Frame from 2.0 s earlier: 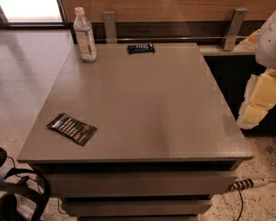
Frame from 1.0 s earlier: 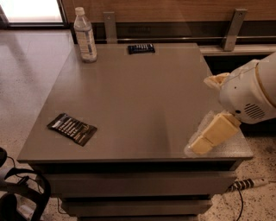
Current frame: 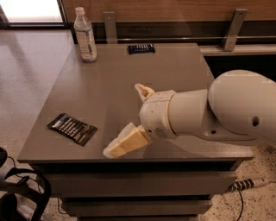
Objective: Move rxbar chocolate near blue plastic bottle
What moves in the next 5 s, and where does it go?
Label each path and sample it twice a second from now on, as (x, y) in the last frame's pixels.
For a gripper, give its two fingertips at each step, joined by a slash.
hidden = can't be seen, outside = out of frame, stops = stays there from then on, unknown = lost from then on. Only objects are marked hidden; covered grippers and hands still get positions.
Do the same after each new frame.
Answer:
dark brown chocolate rxbar: (72, 129) (72, 129) (72, 129) (72, 129) (72, 129) (72, 129) (72, 129) (71, 130) (68, 131) (66, 131) (67, 121)
robot gripper: (107, 154)/(137, 86) (101, 151)/(133, 85) (87, 141)/(123, 82) (74, 144)/(112, 87) (64, 153)/(102, 96) (57, 159)/(96, 102) (50, 162)/(89, 105) (47, 160)/(81, 109) (47, 151)/(69, 118) (53, 140)/(67, 118) (57, 126)/(69, 109)

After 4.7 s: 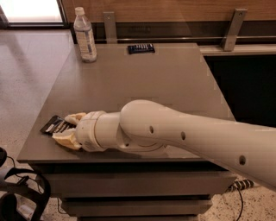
dark brown chocolate rxbar: (65, 130) (68, 117) (72, 103) (80, 88) (97, 69) (95, 66) (95, 66) (93, 65) (95, 65) (99, 67) (103, 70)
robot gripper: (54, 136)/(66, 118) (59, 122)/(70, 105) (63, 107)/(74, 91) (73, 91)/(81, 76) (91, 71)/(97, 59) (89, 68)/(95, 55) (89, 67)/(95, 55) (87, 66)/(93, 54) (88, 66)/(95, 56) (93, 68)/(99, 59) (97, 71)/(103, 62)

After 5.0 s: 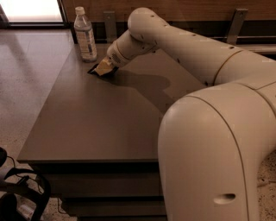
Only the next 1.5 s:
robot gripper: (97, 71)/(103, 62) (95, 74)/(104, 62) (93, 76)/(104, 61) (92, 78)/(105, 61)

